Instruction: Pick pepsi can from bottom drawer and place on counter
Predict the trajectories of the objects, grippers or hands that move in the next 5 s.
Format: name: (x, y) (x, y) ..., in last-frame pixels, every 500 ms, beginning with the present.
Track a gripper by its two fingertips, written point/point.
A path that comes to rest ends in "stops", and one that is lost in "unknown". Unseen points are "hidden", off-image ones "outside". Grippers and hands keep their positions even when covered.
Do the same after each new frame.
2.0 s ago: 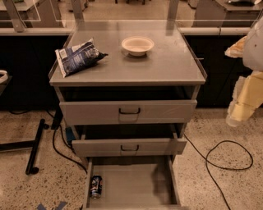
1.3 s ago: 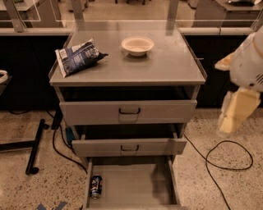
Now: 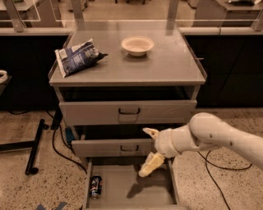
robot gripper: (144, 130)/(141, 175) (142, 135)/(138, 179) (140, 141)/(136, 183) (136, 149)/(131, 188) (126, 160)/(121, 197) (117, 172)/(111, 207) (108, 178)/(100, 208) (107, 175)/(95, 208) (104, 174)/(94, 207) (103, 170)/(93, 202) (102, 169)/(92, 200)

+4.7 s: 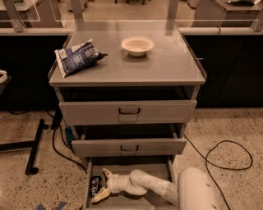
blue pepsi can: (96, 187) (96, 187) (96, 186) (97, 185) (97, 184) (101, 185) (110, 182) (119, 179) (126, 177) (133, 174) (135, 165)
robot gripper: (103, 169)/(93, 201) (101, 168)/(92, 199) (100, 169)/(92, 198) (98, 170)/(92, 197) (96, 171)/(92, 195) (100, 171)/(97, 196) (109, 168)/(106, 194) (118, 165)/(114, 193) (125, 161)/(121, 191) (132, 156)/(127, 189) (134, 147)/(129, 181)

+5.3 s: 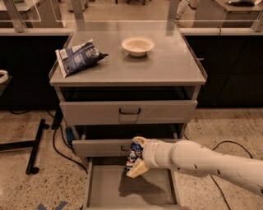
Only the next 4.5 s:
blue pepsi can: (134, 158) (135, 157) (146, 142) (162, 121) (171, 119) (180, 103) (171, 82) (153, 179) hidden hidden
robot gripper: (134, 139)/(128, 175) (134, 138)/(129, 173) (145, 122)/(138, 158) (160, 99)/(152, 136) (164, 97)/(157, 117) (166, 83)/(163, 90) (164, 57)/(163, 61) (149, 23)/(149, 28) (133, 7)/(132, 12) (134, 7)/(133, 12)

